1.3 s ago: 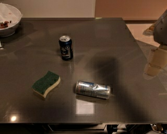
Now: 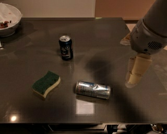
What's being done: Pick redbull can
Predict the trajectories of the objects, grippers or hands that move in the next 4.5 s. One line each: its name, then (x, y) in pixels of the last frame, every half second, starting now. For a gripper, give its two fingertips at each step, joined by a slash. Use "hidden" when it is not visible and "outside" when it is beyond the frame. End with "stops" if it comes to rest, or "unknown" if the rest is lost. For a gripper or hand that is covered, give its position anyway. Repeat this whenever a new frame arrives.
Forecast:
silver Red Bull can: (93, 90) (93, 90) (93, 90) (93, 90) (93, 90) (94, 89) (96, 86) (102, 77) (105, 68) (107, 63)
robot gripper: (129, 86)/(122, 43) (113, 95)/(105, 51) (100, 104)/(93, 60) (97, 103)/(92, 67) (94, 102)/(92, 73) (92, 99)/(92, 78) (94, 94)/(93, 80) (100, 85)/(98, 71) (103, 77)/(100, 63) (106, 71)/(102, 57)

